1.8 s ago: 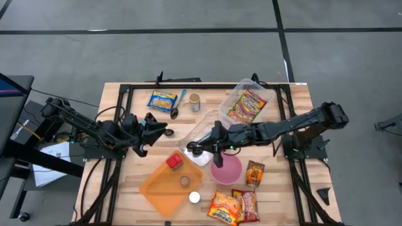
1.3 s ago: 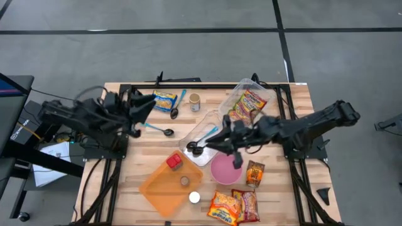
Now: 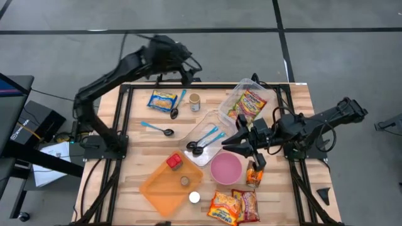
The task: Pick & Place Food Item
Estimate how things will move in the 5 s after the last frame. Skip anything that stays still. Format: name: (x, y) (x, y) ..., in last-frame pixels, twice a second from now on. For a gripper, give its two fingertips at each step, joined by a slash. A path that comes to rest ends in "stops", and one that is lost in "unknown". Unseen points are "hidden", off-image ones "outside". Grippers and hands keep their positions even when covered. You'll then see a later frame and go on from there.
spice jar with tan lid: (195, 102) (195, 102) (195, 102) (195, 101) (194, 99) (194, 98) (168, 104) (158, 139) (154, 174) (178, 168) (185, 164)
robot's left gripper: (192, 55)/(200, 69) (197, 87)/(196, 102) (199, 90)/(197, 104) (195, 94)/(194, 107) (195, 95)/(195, 106) (193, 89)/(193, 99) (169, 95)/(169, 107) (159, 130)/(156, 143) (154, 172)/(147, 185) (184, 165)/(179, 178) (187, 160)/(184, 172)
robot's right gripper: (223, 147)/(222, 144) (227, 156)/(225, 152) (229, 164)/(227, 160) (228, 165)/(226, 161) (228, 166)/(226, 162) (227, 165)/(226, 162) (224, 158)/(223, 155) (221, 152)/(220, 148) stops

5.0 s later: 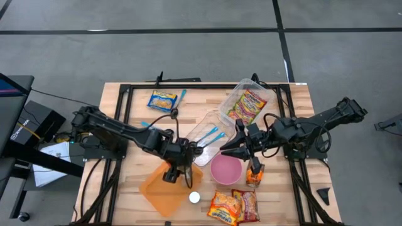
robot's left gripper: (187, 160)/(184, 172) (188, 157)/(185, 170) (185, 158)/(184, 170) (186, 157)/(184, 170) (186, 157)/(184, 170) (185, 155)/(183, 170) (183, 150)/(181, 166) (175, 134)/(173, 151) (174, 138)/(171, 155) (174, 138)/(171, 156) (190, 160)/(183, 178)
robot's right gripper: (221, 153)/(220, 150) (222, 157)/(221, 154) (222, 158)/(221, 154) (222, 158)/(221, 154) (223, 159)/(221, 156) (223, 159)/(221, 156) (223, 159)/(221, 156) (223, 159)/(221, 156) (222, 156)/(220, 153) (220, 149)/(220, 146) (218, 143)/(217, 136)

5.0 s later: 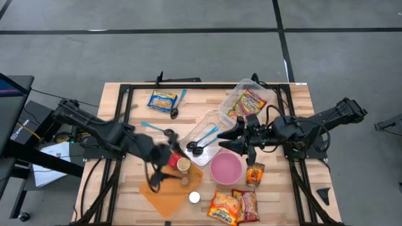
shaker with white lid: (195, 197) (195, 197) hidden hidden hidden (202, 202) (198, 182) (181, 180) (163, 185) (165, 183) (171, 177)
robot's left gripper: (190, 160)/(183, 178) (205, 182)/(197, 202) (201, 190)/(196, 209) (200, 188)/(197, 206) (198, 192)/(196, 204) (202, 196)/(201, 206) (200, 173)/(200, 184) (177, 167)/(178, 177) (162, 178)/(164, 188) (165, 176)/(168, 185) (173, 169)/(175, 177)
robot's right gripper: (218, 143)/(217, 136) (220, 146)/(217, 136) (231, 170)/(223, 159) (236, 181)/(228, 169) (236, 182)/(228, 170) (237, 184)/(229, 172) stops

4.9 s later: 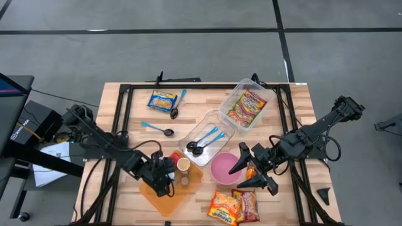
robot's left gripper: (172, 170)/(173, 179) (176, 168)/(178, 177) (179, 169)/(181, 178) (177, 168)/(180, 179) (176, 166)/(179, 178) (180, 159)/(181, 170) (182, 157)/(184, 168) (186, 157)/(187, 168) (186, 155)/(187, 167) (187, 152)/(189, 163) (190, 154)/(192, 165)
robot's right gripper: (237, 187)/(229, 175) (237, 187)/(229, 174) (237, 187)/(229, 174) (237, 187)/(229, 174) (237, 187)/(229, 174) (237, 187)/(229, 175) (237, 188)/(230, 176) (240, 192)/(233, 180) (253, 203)/(251, 193) (263, 204)/(267, 199) (252, 207)/(257, 203)

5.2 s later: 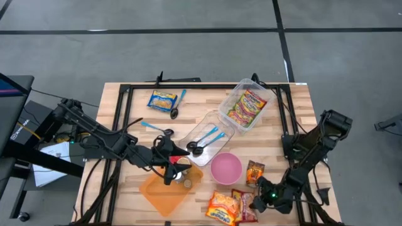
dark red ramen packet: (244, 206) (242, 205) (250, 202) (252, 186) (244, 182) (242, 154) (239, 148) (235, 142) (236, 139) (235, 138) (226, 142)
robot's left gripper: (190, 154)/(192, 165) (190, 154)/(192, 165) (190, 154)/(192, 165) (190, 153)/(192, 165) (195, 157)/(198, 166) (217, 170)/(217, 170) (222, 164)/(220, 162) (224, 161)/(221, 158) (226, 149)/(223, 145) (224, 144)/(223, 142) (223, 148)/(223, 148)
robot's right gripper: (250, 207)/(255, 203) (249, 202)/(251, 201) (254, 199)/(254, 199) (255, 183)/(255, 183) (248, 181)/(248, 181) (247, 156)/(247, 156) (241, 148)/(241, 148) (239, 142)/(239, 142) (237, 141)/(237, 141) (237, 142)/(237, 142) (239, 149)/(239, 149)

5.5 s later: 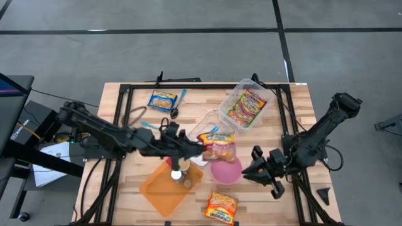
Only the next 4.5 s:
dark red ramen packet: (217, 147) (205, 195) (209, 199) (210, 202) (200, 213) (207, 205) stops
robot's left gripper: (206, 149)/(206, 149) (194, 186)/(194, 186) (200, 196)/(200, 196) (200, 196)/(200, 196) (193, 206)/(193, 206) (197, 199)/(197, 199) stops
robot's right gripper: (243, 176)/(242, 173) (245, 178)/(239, 170) (238, 188)/(228, 181) (225, 198)/(215, 193) (220, 199)/(210, 194) (220, 199)/(210, 194) (216, 196)/(211, 193) (217, 197)/(217, 197) (219, 196)/(217, 195) (220, 196)/(210, 191)

